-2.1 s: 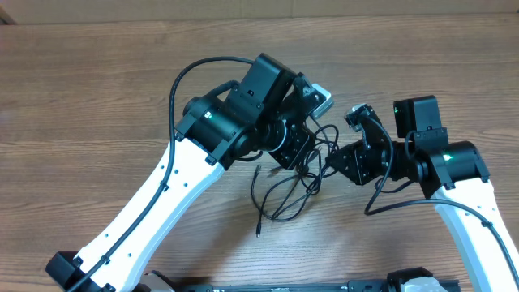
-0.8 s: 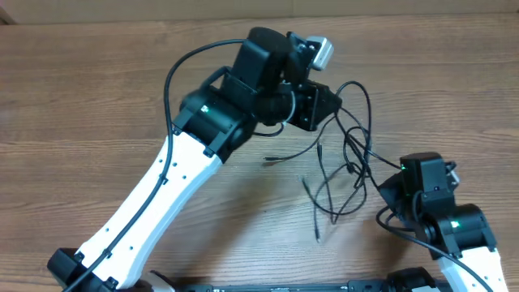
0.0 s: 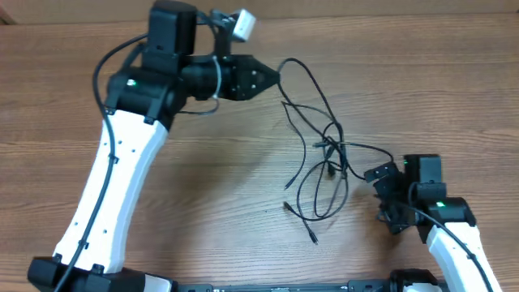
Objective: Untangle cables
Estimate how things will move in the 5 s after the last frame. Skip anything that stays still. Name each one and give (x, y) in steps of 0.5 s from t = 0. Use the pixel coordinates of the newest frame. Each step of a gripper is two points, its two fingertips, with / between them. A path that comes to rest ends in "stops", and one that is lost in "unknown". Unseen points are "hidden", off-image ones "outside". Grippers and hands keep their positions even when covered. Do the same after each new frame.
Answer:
black cable with black plugs: (328, 166) (326, 182) (326, 182) (331, 186) (333, 185) (334, 183) (334, 182) (332, 182) (332, 182) (341, 178) (362, 166)
black USB cable: (324, 150) (331, 169) (331, 169) (338, 175) (340, 174) (340, 172) (338, 171) (337, 172) (337, 172) (343, 166) (356, 158)
black cable with silver plugs: (321, 158) (326, 175) (326, 175) (333, 181) (335, 179) (336, 177) (334, 175) (332, 175) (332, 175) (339, 169) (356, 155)
robot's left gripper: (281, 77)/(281, 77) (250, 103)/(250, 103) (306, 143)/(308, 145) (335, 134)/(341, 171) (332, 148)/(336, 164) (313, 167)/(320, 175) (305, 177)/(311, 184) (298, 187)/(304, 193) stops
robot's right gripper: (367, 176)/(384, 212) (361, 169)/(379, 201) (361, 168)/(380, 199) (368, 166)/(386, 196) (369, 165)/(395, 186) (372, 161)/(399, 182) (361, 157)/(382, 163) (361, 156)/(375, 161) (357, 155)/(382, 152) (358, 135)/(358, 135) (399, 145)/(399, 145)

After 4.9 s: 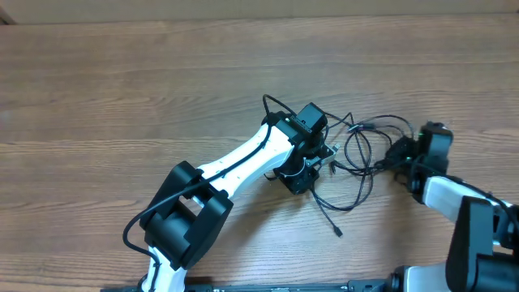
black cable with black plugs: (357, 169) (377, 158) (406, 149) (409, 174) (412, 180) (413, 183) (408, 167) (413, 144) (448, 176) (483, 208) (505, 219)
black USB cable: (355, 156) (358, 164) (371, 164) (384, 173) (387, 171) (389, 169) (383, 166) (374, 160) (370, 159) (367, 158) (365, 157)
black cable with silver plugs: (350, 158) (373, 146) (397, 134) (382, 150) (387, 147) (393, 142) (390, 140) (383, 136) (386, 137) stops
robot's left gripper: (299, 185)/(305, 191) (299, 186)/(304, 191) (292, 168)/(299, 172) (262, 114)/(275, 124) (248, 111)/(282, 138) stops
robot's right gripper: (402, 146)/(402, 146) (429, 111)/(429, 111) (495, 85)/(495, 85) outside (454, 100)/(498, 129) (413, 139)/(452, 165) (387, 183)/(387, 183) (509, 20)/(510, 20) outside outside outside

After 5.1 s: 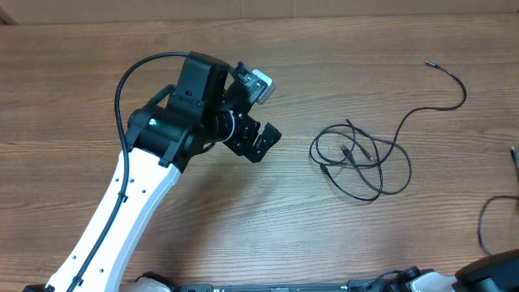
black USB cable: (365, 157) (365, 157) (365, 157) (370, 156) (375, 154) (442, 73) (501, 150) (504, 146) (507, 157) (511, 168) (512, 164)
robot's right gripper: outside outside (495, 121)/(513, 159) (342, 124)/(369, 141) (343, 130)/(343, 130) outside outside outside outside outside (517, 125)/outside

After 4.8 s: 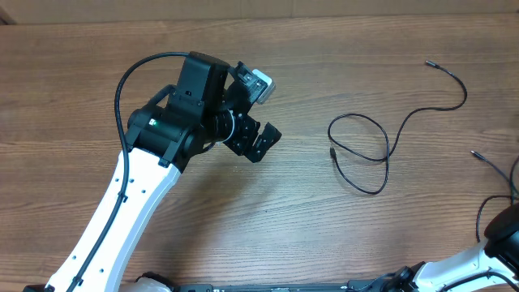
black USB cable: (515, 174) (508, 148) (507, 140) stops
black cable with silver plugs: (392, 134) (392, 134) (392, 134) (387, 134) (400, 106) (439, 54) (472, 41) (472, 56) stops
robot's right gripper: outside (443, 88)/(472, 114) (360, 146)/(390, 141) (361, 157)/(369, 154) (377, 127)/(377, 127) outside outside (476, 44)/(510, 69) (406, 81)/(436, 106) (343, 106)/(381, 115) (355, 82)/(402, 97)

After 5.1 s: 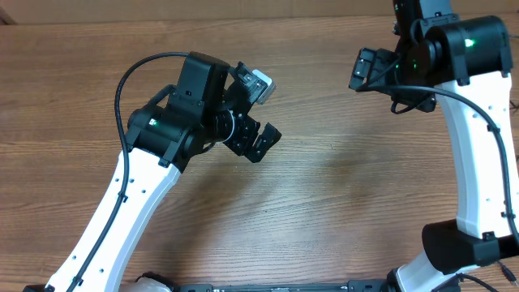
robot's left gripper: (245, 111)/(279, 137) (245, 111)/(279, 137) (236, 100)/(273, 127) (197, 124)/(239, 152) (168, 162)/(210, 176) (147, 169)/(191, 173) stops
robot's right gripper: (355, 82)/(403, 97) (352, 82)/(398, 97) (352, 82)/(398, 97) (352, 83)/(398, 97) (352, 83)/(398, 97) (352, 83)/(398, 97) (352, 83)/(398, 97) (350, 57)/(395, 72) (355, 63)/(396, 75) (381, 125)/(416, 127) (372, 157)/(405, 163)

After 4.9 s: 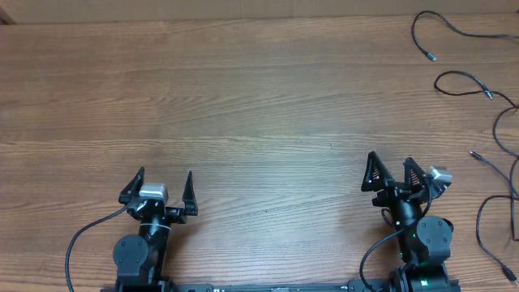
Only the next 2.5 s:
robot's right gripper: (373, 154)/(406, 160) (372, 164)/(416, 160) stops

